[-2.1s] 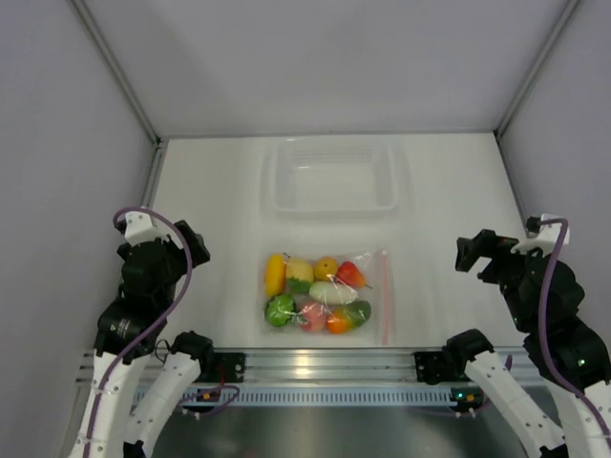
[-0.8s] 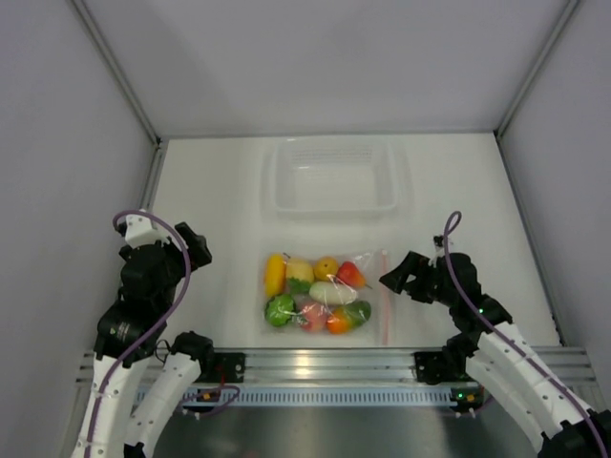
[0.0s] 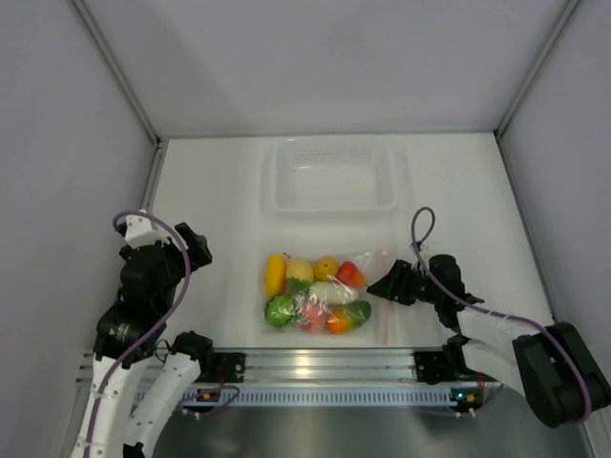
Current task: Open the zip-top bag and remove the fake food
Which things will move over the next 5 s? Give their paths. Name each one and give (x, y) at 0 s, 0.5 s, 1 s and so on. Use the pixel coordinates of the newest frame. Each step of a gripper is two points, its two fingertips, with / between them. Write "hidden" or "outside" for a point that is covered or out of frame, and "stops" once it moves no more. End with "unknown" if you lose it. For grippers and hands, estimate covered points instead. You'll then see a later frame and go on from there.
clear zip-top bag of fake food: (327, 294) (329, 284) (340, 264) (355, 253) (369, 266) (370, 293) (372, 289) (372, 292) (369, 298) (363, 295) (358, 293)
green and orange fake mango: (348, 317) (353, 304) (358, 284) (370, 273) (392, 281) (397, 300) (401, 302) (404, 301) (402, 301) (394, 301) (389, 299)
robot's left gripper: (168, 252)/(202, 238) (169, 252)/(203, 238) (195, 229)/(228, 221) (224, 196)/(253, 200) (267, 205)/(282, 228) (318, 217)/(318, 254) (346, 242)/(336, 278) (343, 252)/(338, 268) (341, 258)/(340, 261) (343, 258)/(343, 258) (348, 257)/(348, 257)
robot's right gripper: (368, 288)/(378, 291) (373, 270)/(373, 270) (373, 243)/(373, 243) (360, 222)/(360, 222) (370, 252)/(370, 251) (377, 270)/(377, 270) (378, 271)/(378, 271) (383, 275)/(383, 275) (383, 276)/(383, 276) (382, 277)/(382, 276) (364, 259)/(371, 242)

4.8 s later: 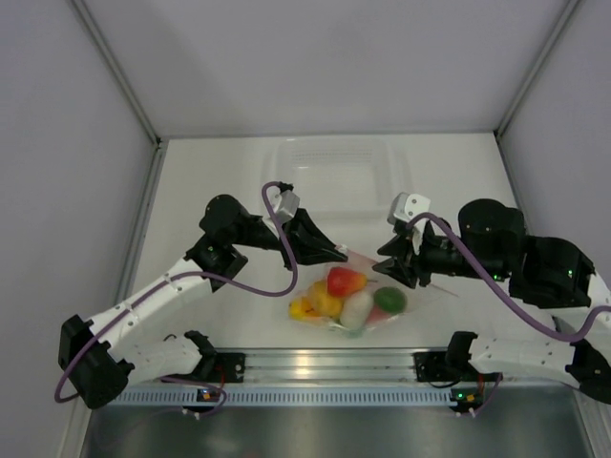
clear zip-top bag of fake food: (359, 293) (356, 294) (355, 295) (354, 294) (355, 295) (358, 294) (361, 292) (356, 290) (354, 286) (352, 279) (356, 280)
robot's left gripper: (348, 256)/(348, 256) (347, 257)/(347, 257) (345, 261)/(345, 261) (345, 261)/(345, 261) (345, 262)/(345, 262) (348, 261)/(348, 261) (349, 258)/(349, 258) (346, 256)/(346, 256) (343, 244)/(343, 244) (343, 238)/(343, 238) (344, 239)/(344, 239)
robot's right gripper: (373, 266)/(377, 253) (340, 253)/(352, 221) (329, 249)/(336, 230) (330, 261)/(335, 248) (334, 259)/(335, 255) (339, 259)/(340, 255) (350, 258)/(351, 255) (364, 266)/(365, 263) (378, 272)/(378, 271) (375, 272)/(379, 260) (356, 259)/(362, 242)

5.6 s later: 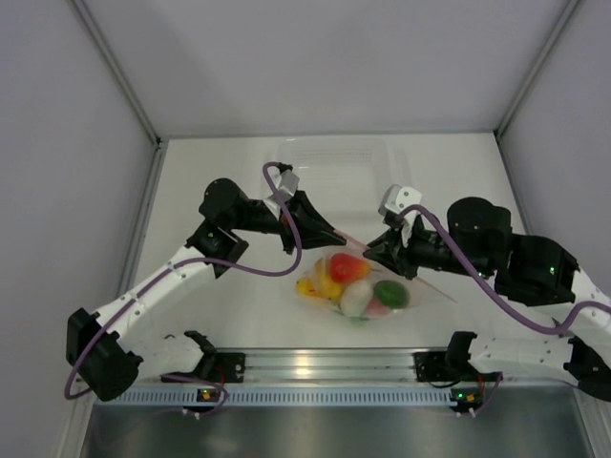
clear zip-top bag of fake food: (362, 281) (366, 273) (357, 256) (352, 259) (349, 268) (348, 272) (348, 272) (348, 272) (350, 270) (353, 257) (360, 235)
green and orange fake mango: (390, 294) (392, 288) (379, 269) (370, 270) (359, 283) (354, 290) (353, 291) (354, 291) (357, 287) (358, 273) (363, 250)
robot's left gripper: (345, 239)/(345, 239) (342, 222)/(342, 222) (325, 201)/(325, 201) (319, 204)/(319, 204) (323, 228)/(323, 228) (324, 232)/(324, 232) (324, 233)/(324, 233) (324, 234)/(324, 234) (324, 226)/(325, 232) (301, 192)/(313, 200) (303, 213)/(325, 205)
robot's right gripper: (364, 251)/(365, 248) (385, 255)/(387, 252) (398, 264)/(399, 261) (399, 266)/(401, 262) (375, 276)/(381, 265) (365, 257)/(373, 246) (358, 255)/(365, 246) (351, 257)/(356, 250) (352, 248)/(352, 248) (362, 221)/(363, 221) (365, 199)/(366, 199)

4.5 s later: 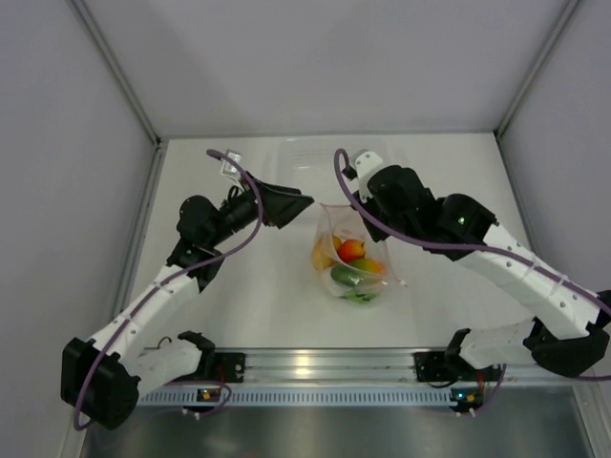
clear zip-top bag of fake food: (353, 256) (361, 234) (359, 238) (346, 246) (348, 261) (350, 265) (353, 266) (351, 264) (348, 261) (347, 259) (361, 260)
green and orange fake mango: (358, 272) (364, 248) (359, 248) (345, 254) (342, 267) (344, 274) (347, 279) (342, 279) (336, 276) (335, 275) (354, 277)
robot's left gripper: (300, 191)/(312, 197) (303, 213)/(325, 206) (317, 242)/(336, 241) (293, 245)/(293, 245) (291, 249)/(291, 249) (272, 260)/(286, 257) (276, 232)/(287, 229) (316, 256)/(328, 252) (319, 250)/(333, 245) (324, 254)/(341, 254) (338, 273)/(360, 279)
robot's right gripper: (364, 218)/(364, 218) (365, 199)/(365, 199) (355, 201)/(355, 201) (362, 214)/(362, 214) (345, 221)/(345, 221) (338, 225)/(338, 225) (344, 232)/(344, 232) (342, 227)/(342, 227) (330, 222)/(330, 222) (349, 224)/(349, 224) (373, 236)/(373, 236)

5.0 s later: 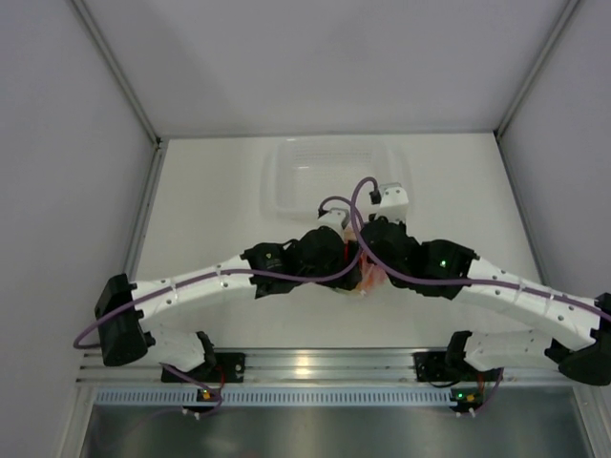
clear zip-top bag of fake food: (361, 260) (368, 264) (370, 267) (374, 269) (375, 275) (375, 280) (376, 282) (380, 282) (386, 284) (387, 284) (379, 281)
green and orange fake mango: (353, 277) (365, 281) (373, 284) (379, 282) (378, 289) (377, 295) hidden hidden hidden hidden hidden
robot's left gripper: (338, 272)/(360, 277) (347, 283)/(361, 295) (359, 280)/(369, 299) (372, 276)/(378, 298) (388, 279)/(391, 305) (377, 302)/(377, 326) (379, 300)/(379, 326) (384, 299)/(385, 327) (389, 304)/(391, 332) (394, 306)/(397, 332) (376, 303)/(381, 328)
robot's right gripper: (373, 235)/(373, 235) (374, 244)/(374, 244) (370, 252)/(370, 252) (369, 245)/(369, 245) (368, 241)/(368, 241) (368, 243)/(368, 243) (372, 247)/(372, 247) (374, 250)/(374, 250) (379, 261)/(380, 261) (384, 262)/(384, 262) (371, 260)/(372, 260)

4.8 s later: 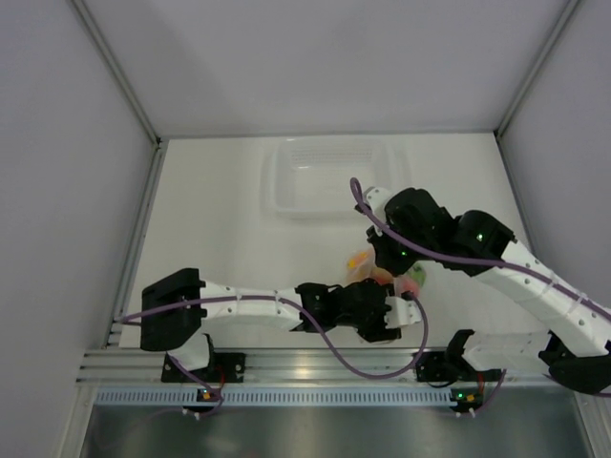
clear zip-top bag of fake food: (386, 284) (368, 275) (361, 271) (362, 268) (362, 265) (361, 262) (359, 261) stops
green and orange fake mango: hidden hidden hidden hidden hidden (362, 278) (357, 277) (350, 276) (346, 276) (345, 273) (329, 261)
robot's left gripper: (385, 307)/(388, 333) (364, 291)/(372, 313) (357, 285)/(367, 306) (359, 280)/(370, 300) (355, 276)/(367, 296) (350, 271)/(364, 290) (342, 273)/(356, 291) (336, 272)/(351, 288) (331, 271)/(347, 288) (334, 270)/(350, 287) (322, 262)/(339, 278)
robot's right gripper: (378, 261)/(378, 261) (370, 259)/(370, 259) (363, 254)/(363, 254) (372, 252)/(372, 252) (372, 252)/(372, 252) (374, 250)/(375, 250) (376, 246)/(376, 246) (374, 246)/(374, 246) stops

